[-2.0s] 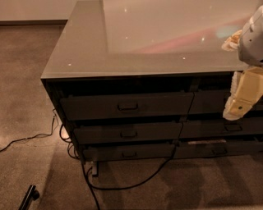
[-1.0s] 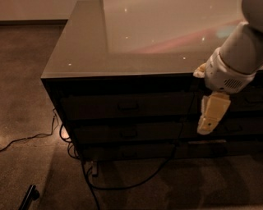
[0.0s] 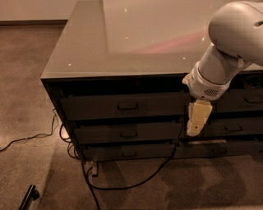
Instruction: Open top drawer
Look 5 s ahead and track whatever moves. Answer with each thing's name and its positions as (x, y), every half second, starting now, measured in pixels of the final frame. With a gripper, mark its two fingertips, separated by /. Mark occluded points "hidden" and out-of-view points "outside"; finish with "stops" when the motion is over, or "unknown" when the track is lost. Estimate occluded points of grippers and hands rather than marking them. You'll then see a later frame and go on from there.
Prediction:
robot gripper: (184, 81)/(191, 134) (174, 81)/(185, 131) (162, 81)/(175, 128) (157, 85)/(171, 131) (156, 85)/(170, 132) (149, 90)/(164, 136) (142, 96)/(157, 139) (136, 92)/(151, 133) (135, 90)/(150, 128) (136, 90)/(150, 128) (137, 93)/(150, 130)

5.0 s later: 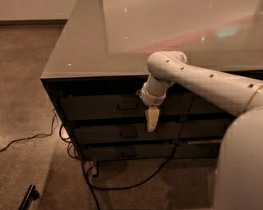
gray drawer with metal handle: (127, 104) (127, 104) (127, 105) (127, 106) (127, 107) (127, 109) (127, 110) (127, 110) (127, 110) (127, 110) (128, 113)
green snack bag: hidden hidden hidden hidden (127, 84) (127, 87) (127, 89) (127, 89) (127, 89) (127, 89) (127, 91)
robot gripper: (137, 93)/(150, 130) (141, 92)/(152, 130) (142, 93)/(151, 124) (142, 96)/(148, 117) (141, 100)/(145, 110) (142, 104)/(144, 110) (142, 105)/(145, 112) (142, 101)/(149, 121) (143, 93)/(155, 130) (148, 100)/(158, 134) (152, 108)/(159, 131)

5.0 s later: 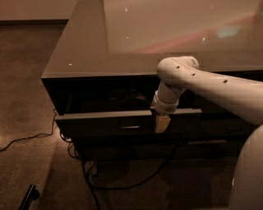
gray drawer with metal handle: (128, 113) (129, 120) (129, 124) (129, 123) (129, 120) (129, 117) (129, 117) (129, 118) (129, 122) (129, 126) (129, 131)
green snack bag: (127, 91) (128, 99) (128, 104) (128, 103) (128, 99) (127, 96) (127, 96) (128, 97) (128, 101) (128, 105) (129, 110)
robot gripper: (152, 108)/(159, 131) (156, 121)/(160, 132) (158, 128)/(164, 138) (158, 126)/(164, 137) (156, 117)/(164, 140) (154, 109)/(167, 145) (154, 110)/(171, 152) (155, 115)/(168, 147) (156, 119)/(170, 151) (158, 121)/(174, 159) (160, 123)/(179, 168)

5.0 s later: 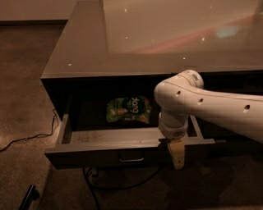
gray drawer with metal handle: (129, 131) (129, 131) (129, 131) (130, 134) (130, 139) (131, 142) (131, 141) (130, 138) stops
green snack bag: (129, 110) (129, 110) (129, 110) (129, 114) (129, 119) (129, 122) (129, 122) (129, 118) stops
robot gripper: (160, 123)/(179, 168) (159, 132)/(181, 180) (159, 135)/(178, 177) (164, 146)/(176, 170) (168, 154)/(177, 170) (170, 159)/(177, 170) (170, 158)/(177, 169) (165, 143)/(181, 177) (164, 137)/(185, 181) (167, 131)/(188, 180) (173, 134)/(188, 169)

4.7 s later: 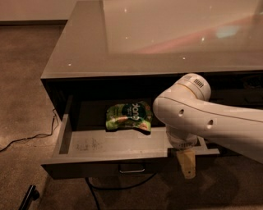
gray drawer with metal handle: (130, 137) (130, 137) (130, 137) (130, 137) (130, 137) (130, 137) (131, 140) (131, 144) (131, 146) stops
green snack bag: (129, 117) (129, 117) (129, 117) (129, 117) (129, 117) (129, 117) (129, 121) (130, 126) (130, 127) stops
robot gripper: (168, 128)/(189, 177) (175, 136)/(188, 165) (176, 137)/(184, 153) (175, 135)/(180, 141) (173, 136)/(176, 139) (173, 143)/(177, 147) (176, 151)/(180, 155) (179, 158)/(183, 161) (180, 160)/(183, 163) (180, 161)/(184, 164) (180, 162)/(185, 164)

